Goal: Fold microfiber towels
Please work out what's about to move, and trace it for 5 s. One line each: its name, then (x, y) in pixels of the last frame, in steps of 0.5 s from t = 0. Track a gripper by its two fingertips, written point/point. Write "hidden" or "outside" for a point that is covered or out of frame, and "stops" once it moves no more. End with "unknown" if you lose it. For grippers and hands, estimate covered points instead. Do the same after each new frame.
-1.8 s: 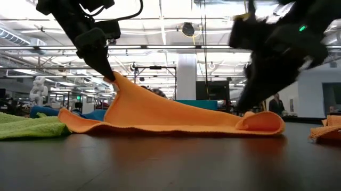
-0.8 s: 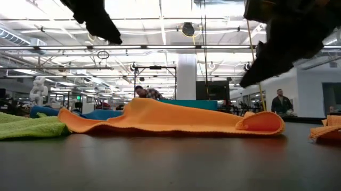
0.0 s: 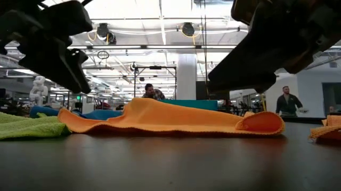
orange microfiber towel: (169, 119) (169, 119) (177, 120) (174, 124) (171, 128) (172, 130) (178, 130) (184, 130) (188, 130) stops
green microfiber towel: (26, 127) (26, 127) (25, 128) (21, 127) (18, 126) (18, 126) (20, 126) stops
left gripper: (78, 93)/(88, 93) (66, 108)/(79, 108) (67, 128)/(79, 126) (38, 132)/(56, 129) (13, 131)/(36, 128) (1, 127)/(29, 126) (2, 129)/(32, 128) (4, 131)/(35, 130) (32, 110)/(60, 112) (66, 108)/(87, 110) (66, 137)/(83, 133)
right gripper: (207, 86)/(209, 93) (218, 110)/(222, 114) (255, 123)/(260, 126) (293, 125)/(299, 128) (308, 118)/(316, 122) (303, 108)/(313, 114) (319, 114)/(324, 119) (335, 121)/(336, 124) outside outside outside

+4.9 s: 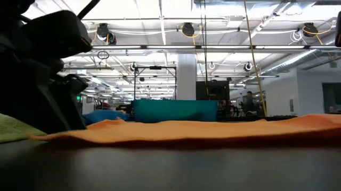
orange microfiber towel: (189, 131) (183, 130) stops
left gripper: (68, 137)/(85, 133) (49, 135)/(67, 132) (43, 135)/(61, 132) (43, 135)/(61, 132) (42, 134)/(61, 131) (42, 103)/(64, 105) (14, 102)/(45, 104) (0, 119)/(33, 117) (0, 121)/(40, 114) (1, 134)/(43, 128) (5, 136)/(39, 131)
right gripper: outside (303, 89)/(308, 92) (293, 103)/(298, 105) (298, 118)/(302, 121) (340, 118)/(340, 121) (333, 92)/(340, 96) (337, 94)/(340, 98) (340, 111)/(340, 115) (340, 113)/(340, 118) (340, 128)/(340, 133) (340, 134)/(340, 138)

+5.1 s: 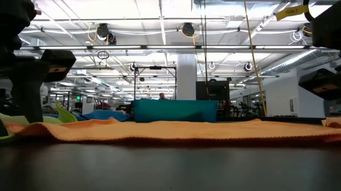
left gripper: (5, 136)/(38, 131) (11, 107)/(26, 104) (6, 103)/(22, 98) (0, 108)/(27, 99) (1, 108)/(27, 97) (3, 114)/(17, 109) (13, 106)/(20, 103) (34, 78)/(41, 75) (46, 70)/(52, 66) (48, 75)/(54, 71) (47, 75)/(53, 71)
right gripper: (340, 135)/(340, 138) (340, 135)/(340, 138) (340, 135)/(340, 137) (340, 135)/(340, 137) (340, 135)/(340, 137) (340, 135)/(340, 137) (340, 120)/(340, 123) (340, 99)/(340, 102) (340, 102)/(340, 106) (340, 109)/(340, 114) (340, 122)/(340, 127)

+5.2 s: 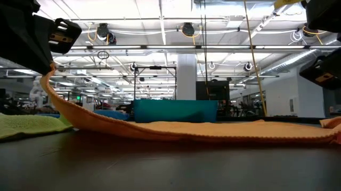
orange microfiber towel: (184, 129) (184, 129) (185, 130) (188, 129) (198, 116) (194, 98) (197, 114) (198, 116) (198, 119) (201, 122) (201, 123)
left gripper: (47, 75)/(53, 71) (47, 75)/(53, 71) (46, 75)/(52, 71) (45, 71)/(51, 67) (40, 57)/(45, 53) (77, 62)/(81, 57) (101, 88)/(105, 85) (108, 95)/(112, 92) (115, 102)/(118, 99) (120, 105)/(123, 103) (127, 93)/(130, 91)
right gripper: (340, 127)/(340, 132) (340, 123)/(340, 126) (340, 106)/(340, 109) (340, 87)/(340, 90) (306, 36)/(310, 41) (277, 65)/(280, 68) (269, 88)/(271, 91) (269, 100)/(272, 103) (270, 113)/(274, 115) (268, 110)/(272, 113) (264, 95)/(268, 101)

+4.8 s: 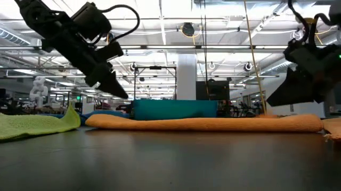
orange microfiber towel: (201, 123) (201, 123) (201, 123) (198, 123) (193, 123) (196, 122) (195, 123) stops
left gripper: (125, 99)/(128, 97) (130, 85)/(133, 83) (128, 109)/(132, 107) (128, 123)/(132, 120) (144, 106)/(148, 104) (212, 94)/(215, 92) (276, 106)/(281, 101) (278, 118)/(283, 114) (275, 118)/(280, 114) (270, 126)/(274, 122) (266, 134)/(269, 130)
right gripper: (266, 101)/(271, 106) (259, 86)/(263, 92) (259, 92)/(262, 96) (263, 105)/(266, 108) (265, 109)/(268, 112) (272, 117)/(278, 120) (272, 117)/(277, 120) (274, 114)/(279, 118) (271, 110)/(277, 114) (273, 116)/(284, 120) (275, 122)/(292, 126)

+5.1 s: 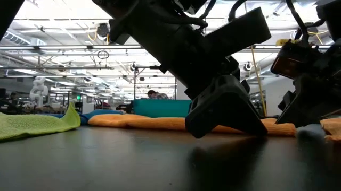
left gripper: (265, 136)/(267, 131) (267, 137)/(271, 133) (269, 139)/(273, 135) (267, 141)/(271, 137) (264, 142)/(268, 138) (262, 141)/(266, 137) (251, 128)/(255, 124) (241, 88)/(247, 83) (235, 94)/(240, 90) (234, 102)/(240, 97) (256, 113)/(263, 108)
right gripper: (275, 123)/(293, 127) (275, 123)/(294, 127) (272, 122)/(290, 129) (268, 122)/(285, 131) (265, 123)/(283, 131) (264, 119)/(280, 123) (268, 91)/(287, 94) (277, 115)/(306, 122) (276, 119)/(293, 129) (275, 123)/(283, 134) (273, 123)/(279, 131)

